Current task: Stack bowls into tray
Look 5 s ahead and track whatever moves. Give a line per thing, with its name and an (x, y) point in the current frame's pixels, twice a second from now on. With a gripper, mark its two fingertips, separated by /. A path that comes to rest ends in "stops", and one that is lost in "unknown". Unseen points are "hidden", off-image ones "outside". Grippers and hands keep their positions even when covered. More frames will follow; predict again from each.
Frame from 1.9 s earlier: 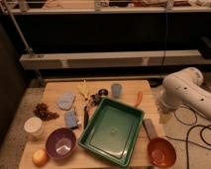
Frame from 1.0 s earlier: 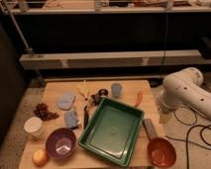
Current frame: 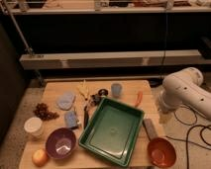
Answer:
red bowl: (162, 153) (162, 153) (162, 153) (162, 153) (162, 153) (162, 153) (162, 153) (162, 153) (162, 152) (165, 151) (167, 149)
robot's right gripper: (161, 121)/(156, 102) (161, 121)/(156, 102) (164, 126)/(158, 107) (168, 133)/(161, 113) (166, 134)/(159, 115) (161, 140)/(155, 122) (161, 140)/(155, 122) (160, 144)/(154, 127) (159, 143)/(155, 133) (157, 139)/(156, 138) (159, 136)/(158, 135)

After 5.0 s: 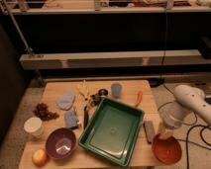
red bowl: (167, 149) (168, 140) (160, 132) (154, 127) (149, 125) (145, 123) (139, 120) (130, 116) (121, 115) (112, 114) (106, 114)
robot's right gripper: (159, 136)/(158, 135) (159, 127)/(159, 125) (151, 118)/(151, 117) (142, 115)/(142, 114) (138, 115)/(137, 114) (138, 115)/(137, 113) (129, 108)/(128, 107) (120, 105)/(119, 104) (109, 104)/(108, 103) (96, 105)/(95, 104) (94, 106)/(92, 105)

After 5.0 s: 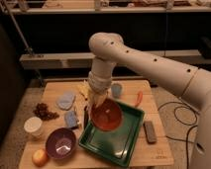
red bowl: (106, 114) (102, 114) (95, 114) (83, 113) (71, 114) (61, 117) (57, 121) (57, 127) (60, 131) (61, 133) (60, 141)
robot's right gripper: (94, 106)/(92, 105) (94, 106)/(92, 105) (82, 105)/(81, 104) (71, 105)/(70, 104) (61, 106)/(60, 105) (51, 108)/(50, 107) (45, 115)/(44, 114) (47, 121)/(46, 121) (50, 127)/(49, 127) (55, 132)/(45, 126) (57, 133)/(40, 125)

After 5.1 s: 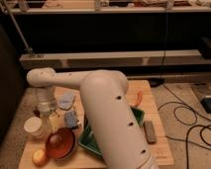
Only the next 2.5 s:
robot's right gripper: (56, 133)/(40, 126) (59, 130)/(40, 122) (60, 129)/(39, 120) (65, 134)/(54, 120) (64, 133)/(58, 116) (64, 133)/(61, 116)

